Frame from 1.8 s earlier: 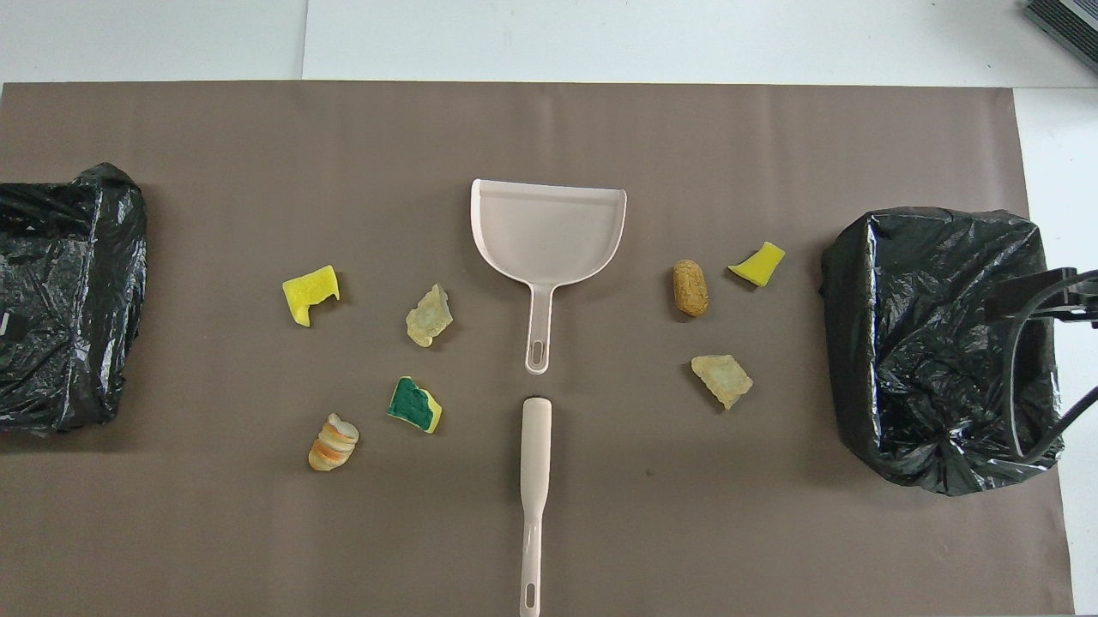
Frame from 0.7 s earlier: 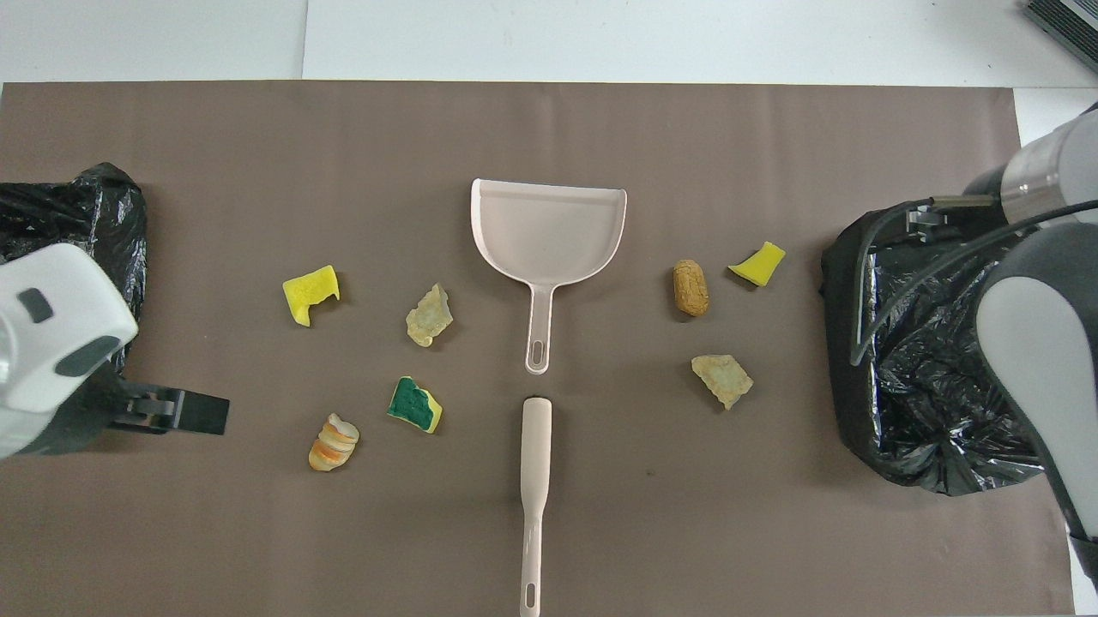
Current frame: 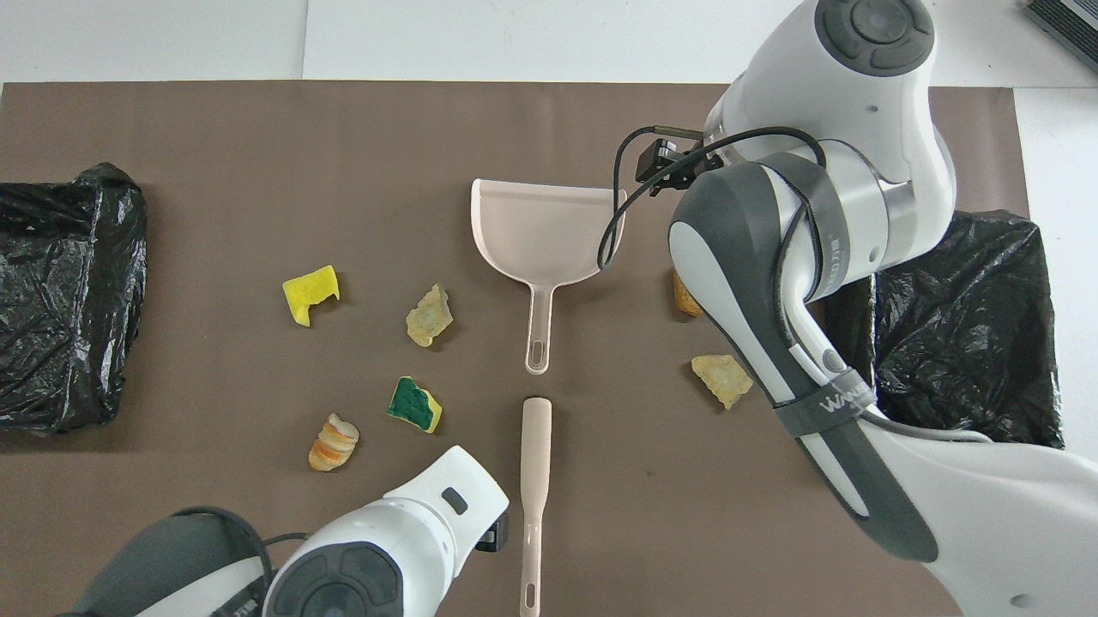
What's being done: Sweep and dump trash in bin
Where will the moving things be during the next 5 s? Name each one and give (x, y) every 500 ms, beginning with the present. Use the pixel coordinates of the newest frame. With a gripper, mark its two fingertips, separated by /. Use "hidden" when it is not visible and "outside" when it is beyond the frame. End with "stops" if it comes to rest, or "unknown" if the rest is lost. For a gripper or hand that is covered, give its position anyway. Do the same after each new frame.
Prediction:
pale pink dustpan: (547, 250) (547, 250) (547, 250) (547, 250) (547, 251) (539, 252) (546, 238) (596, 235) (586, 300) (567, 363) (569, 371)
beige hand brush: (534, 502) (534, 502) (533, 502) (507, 504) (462, 490) (344, 398) (260, 297) (247, 266) (298, 319) (347, 379) (304, 439)
yellow sponge piece: (311, 293) (311, 293) (311, 293) (311, 293) (311, 293) (311, 293) (311, 293) (311, 293) (349, 334) (397, 386) (402, 405)
green and yellow sponge piece: (414, 405) (414, 405) (414, 405) (414, 405) (414, 405) (414, 405) (414, 405) (414, 405) (417, 423) (422, 445) (427, 466)
ragged pale pastry piece: (429, 315) (429, 315) (429, 315) (429, 315) (429, 315) (429, 315) (429, 315) (429, 315) (439, 333) (451, 356) (451, 373)
robot's left gripper: (478, 517)/(399, 515) (556, 542)/(488, 540) (564, 557)/(503, 552) (535, 549)/(517, 548) (478, 545)/(458, 547) (355, 447)/(334, 450) (255, 329)/(236, 325) (224, 309)/(207, 301) (295, 335)/(281, 325) (317, 413)/(305, 400) (280, 484)/(264, 472)
robot's right gripper: (726, 204)/(653, 188) (618, 253)/(548, 239) (583, 301)/(517, 294) (577, 318)/(512, 314) (559, 323)/(521, 321) (549, 326)/(528, 325) (570, 305)/(549, 312) (709, 286)/(696, 305) (690, 333)/(687, 356) (664, 362)/(662, 384) (666, 371)/(663, 392)

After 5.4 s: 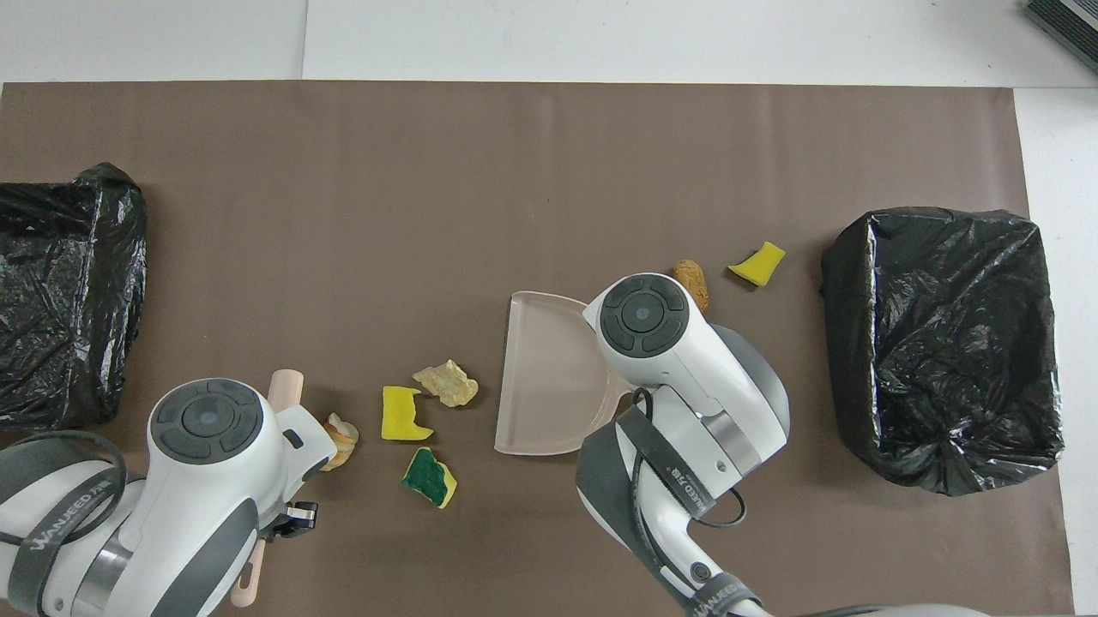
beige hand brush: (268, 483) (310, 533) (412, 496) (493, 461) (546, 451) (532, 430) (529, 410) (540, 377) (563, 343) (587, 321) (585, 376)
yellow sponge piece: (403, 413) (403, 413) (427, 399) (515, 383) (585, 399) (577, 403) (574, 404) (576, 407) (574, 404) (568, 399) hidden
green and yellow sponge piece: (429, 476) (429, 476) (447, 464) hidden hidden hidden hidden (549, 374) (561, 356) (576, 333) hidden
striped croissant piece: (333, 442) (333, 442) (394, 402) (477, 364) (539, 355) (542, 355) (542, 355) hidden hidden hidden hidden
ragged pale pastry piece: (448, 382) (448, 382) (460, 375) (525, 361) (578, 361) (576, 363) (576, 363) (580, 362) hidden hidden hidden
robot's left gripper: (269, 532)/(247, 532) (340, 576)/(321, 587) (447, 524)/(431, 535) (526, 498)/(508, 503) (566, 500)/(547, 501) (522, 471)/(503, 474) (541, 455)/(522, 460) (571, 416)/(554, 423) (586, 380)/(570, 388) (623, 353)/(606, 362) (616, 413)/(598, 421)

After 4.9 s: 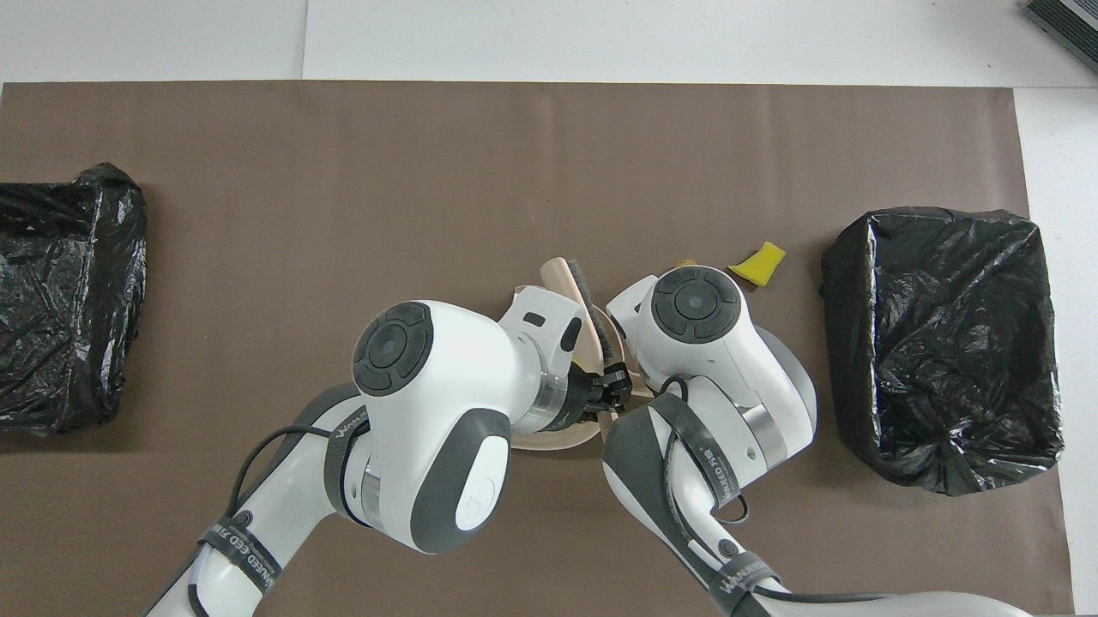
pale pink dustpan: (570, 370) (570, 370) (570, 370) (575, 364) (585, 356) (596, 347) (605, 335) (684, 281) (885, 237) (1030, 283) (1068, 320)
beige hand brush: (588, 363) (559, 464) (543, 532) (529, 582) (519, 600) (523, 593) (520, 583) (513, 576) stops
yellow sponge piece: hidden (573, 416) (570, 414) (578, 410) (587, 403) (598, 394) (604, 384) (681, 336) (876, 299) (1026, 344) (1015, 385)
green and yellow sponge piece: hidden (576, 396) (559, 410) (552, 394) (554, 373) (565, 364) (573, 353) (647, 301) (840, 256) (994, 300) (986, 330)
striped croissant piece: hidden (540, 341) (537, 342) (543, 337) (554, 327) (565, 318) (573, 308) (648, 250) (843, 204) (988, 255) (985, 286)
ragged pale pastry piece: hidden (578, 353) (576, 354) (582, 350) (591, 342) (603, 335) (611, 325) (689, 273) (889, 229) (1040, 266) (1031, 300)
robot's left gripper: (618, 404)/(601, 412) (588, 498)/(570, 507) (580, 570)/(561, 579) outside outside outside outside outside (538, 614)/outside (527, 510)/(459, 516) (419, 421)/(340, 420)
robot's right gripper: (665, 377)/(662, 398) (665, 377)/(662, 398) (664, 376)/(661, 397) (669, 373)/(666, 394) (680, 367)/(677, 387) (687, 364)/(683, 384) (698, 355)/(693, 376) (763, 314)/(758, 336) (1002, 255)/(995, 279) outside outside

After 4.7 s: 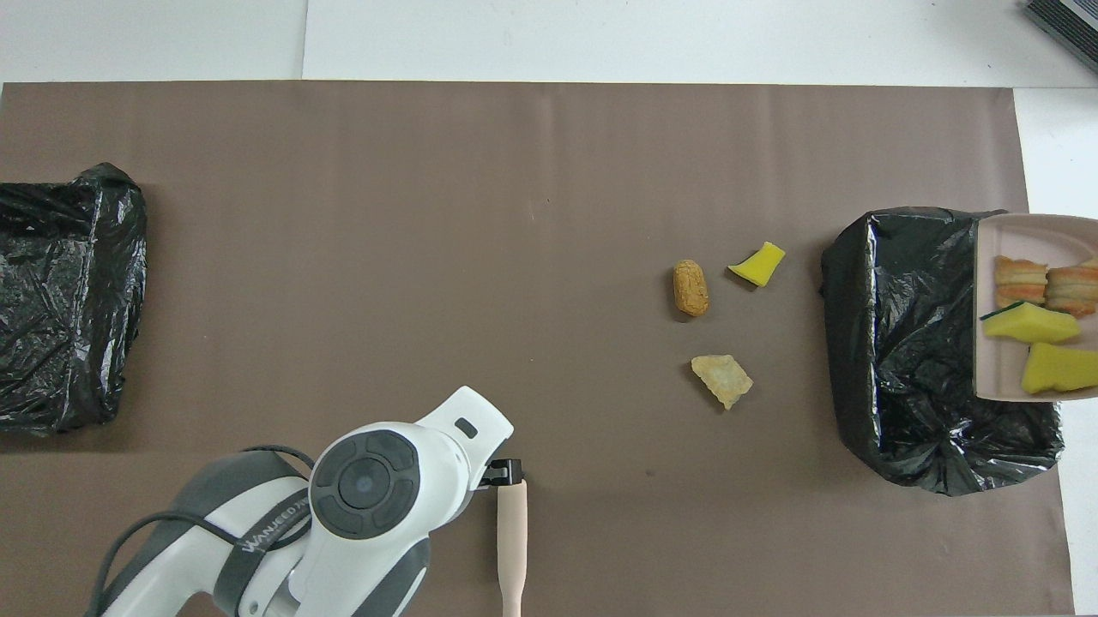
pale pink dustpan: (1060, 308) (1071, 325) (1080, 320) (1055, 278) (874, 219) (671, 203) (541, 219) (520, 233) (501, 245) stops
yellow sponge piece: (1060, 368) (994, 393) stops
green and yellow sponge piece: (1029, 324) (966, 333) (949, 335) (949, 334) hidden (949, 334) stops
striped croissant piece: (1019, 283) (969, 287) (958, 287) hidden hidden (959, 286) stops
ragged pale pastry piece: (1074, 288) (1012, 305) (984, 320) hidden hidden (976, 327) stops
robot's left gripper: (501, 473)/(430, 479) (378, 399)/(296, 396) (286, 364)/(195, 357) (206, 347)/(109, 336) (124, 317)/(19, 302) (102, 299)/outside (82, 297)/outside (77, 297)/outside (77, 297)/outside (78, 297)/outside (236, 282)/(142, 267)
robot's right gripper: outside outside outside outside (990, 268)/(964, 289) (699, 293)/(673, 297) (545, 298)/(523, 298) (509, 316)/(488, 316) (522, 311)/(469, 309) (558, 356)/(481, 353) (581, 561)/(501, 563)

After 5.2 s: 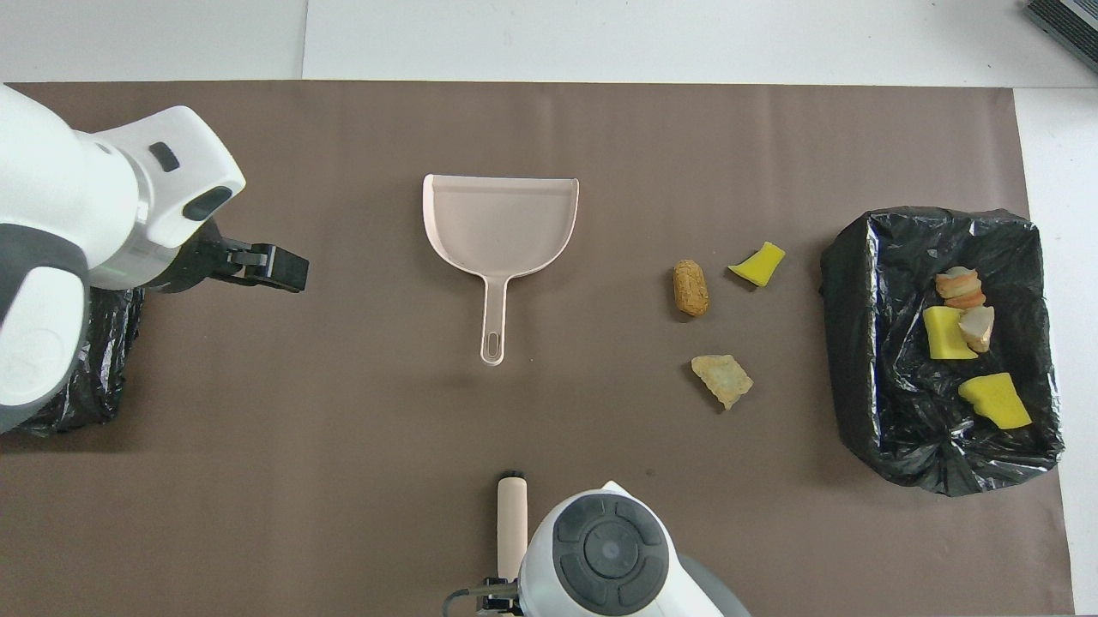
pale pink dustpan: (501, 245) (501, 245) (501, 245) (501, 245) (499, 244) (475, 269) (473, 309) (507, 333) (525, 346) stops
beige hand brush: (511, 574) (511, 574) (511, 574) (507, 571) (547, 547) (644, 473) (725, 389) (743, 351) (716, 342) (648, 360) (643, 359)
small brown bread roll: (690, 288) (690, 288) (690, 288) (690, 288) (690, 288) (690, 288) (690, 288) (690, 288) (656, 303) (593, 332) (553, 352)
small yellow sponge scrap: (757, 264) (757, 264) (757, 264) (757, 264) (757, 264) (757, 264) (757, 264) hidden hidden (590, 326) (597, 317)
robot's left gripper: (300, 281)/(213, 270) (449, 295)/(375, 289) (517, 305)/(455, 303) (521, 285)/(471, 286) (504, 289)/(482, 287) (445, 313)/(426, 300) (423, 353)/(413, 332) (461, 368)/(454, 347) (472, 382)/(464, 361) stops
robot's right gripper: (588, 602)/(509, 604) outside outside outside outside (653, 561)/(632, 559) (783, 421)/(763, 424) (833, 335)/(815, 343) (754, 379)/(737, 385) (657, 417)/(640, 421) (648, 420)/(635, 423)

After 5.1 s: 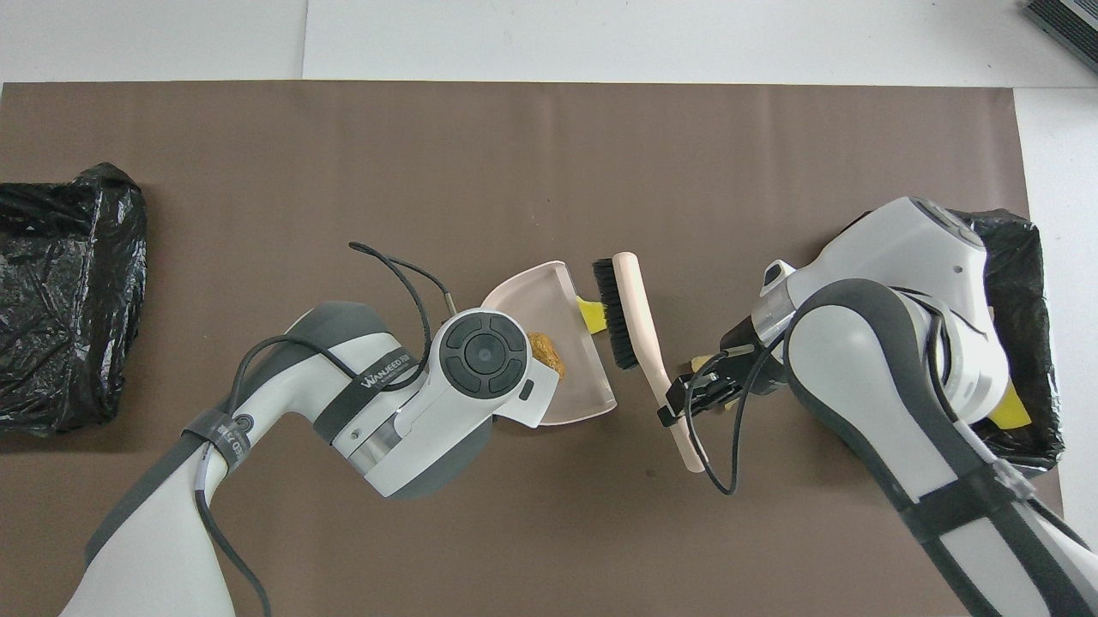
pale pink dustpan: (530, 351) (530, 351) (530, 351) (526, 349) (525, 348) (525, 346) (524, 347) (523, 350) (523, 350) (484, 342) (398, 328)
beige hand brush: (650, 357) (753, 369) (775, 407) (703, 430) (640, 429) (683, 387) (663, 385) (640, 398) (678, 391) (731, 344) (722, 343)
small brown bread roll: (544, 357) (551, 355) (550, 355) (547, 355) (546, 353) (544, 351) (543, 353) (542, 355) (540, 355) (502, 351) (415, 338)
small yellow sponge scrap: (600, 314) (602, 310) (602, 310) (602, 310) (602, 310) (602, 310) (592, 310) (571, 309) (566, 312) (535, 310) (459, 295)
pale pastry wedge: (722, 379) (722, 379) (712, 381) (661, 391) hidden (614, 386) (607, 391) (586, 403) (562, 409) (514, 408) (430, 401)
robot's left gripper: (470, 383)/(463, 362) (470, 383)/(463, 362) (470, 383)/(462, 362) (468, 381)/(461, 360) (467, 380)/(460, 360) (466, 379)/(459, 359) (466, 379)/(459, 359) (463, 380)/(456, 359) (462, 380)/(455, 359) (427, 362)/(424, 340) (314, 345)/(313, 320)
robot's right gripper: (677, 415)/(664, 419) (799, 430)/(780, 437) (806, 457)/(788, 461) (718, 485)/(703, 488) (653, 491)/(640, 491) (723, 429)/(707, 434) (695, 429)/(680, 435) (638, 463)/(623, 466) (712, 448)/(696, 454) (786, 376)/(769, 383) (744, 401)/(725, 403)

